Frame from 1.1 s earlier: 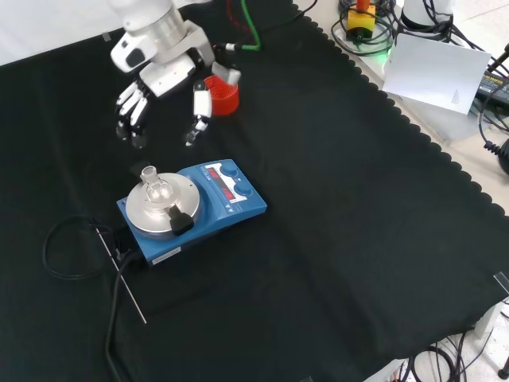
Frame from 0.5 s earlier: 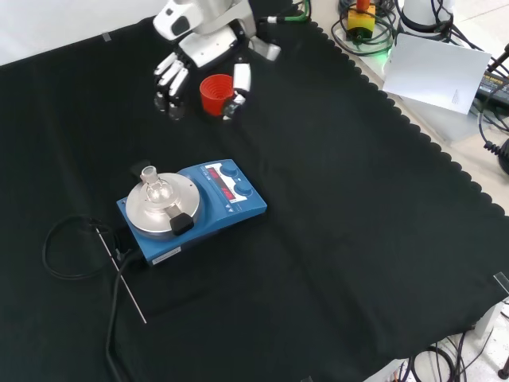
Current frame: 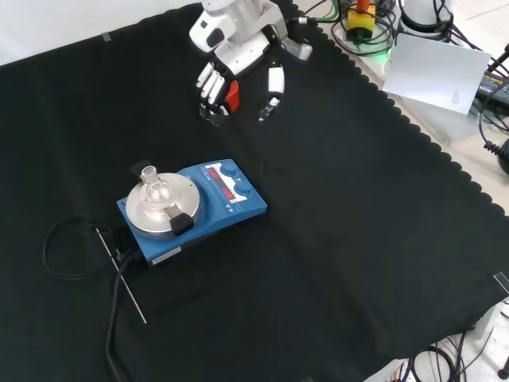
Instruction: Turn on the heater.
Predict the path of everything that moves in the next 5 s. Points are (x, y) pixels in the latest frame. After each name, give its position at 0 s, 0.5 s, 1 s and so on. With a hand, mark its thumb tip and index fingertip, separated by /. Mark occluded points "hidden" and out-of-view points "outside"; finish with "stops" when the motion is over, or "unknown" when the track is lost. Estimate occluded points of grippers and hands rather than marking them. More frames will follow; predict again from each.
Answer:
white five-fingered robot hand: (262, 119)/(216, 122) (271, 128)/(227, 135) (274, 140)/(233, 153) (278, 153)/(239, 171) (282, 160)/(243, 181) (282, 160)/(244, 183) (282, 159)/(244, 182) (282, 161)/(244, 183) (282, 162)/(243, 184) stops

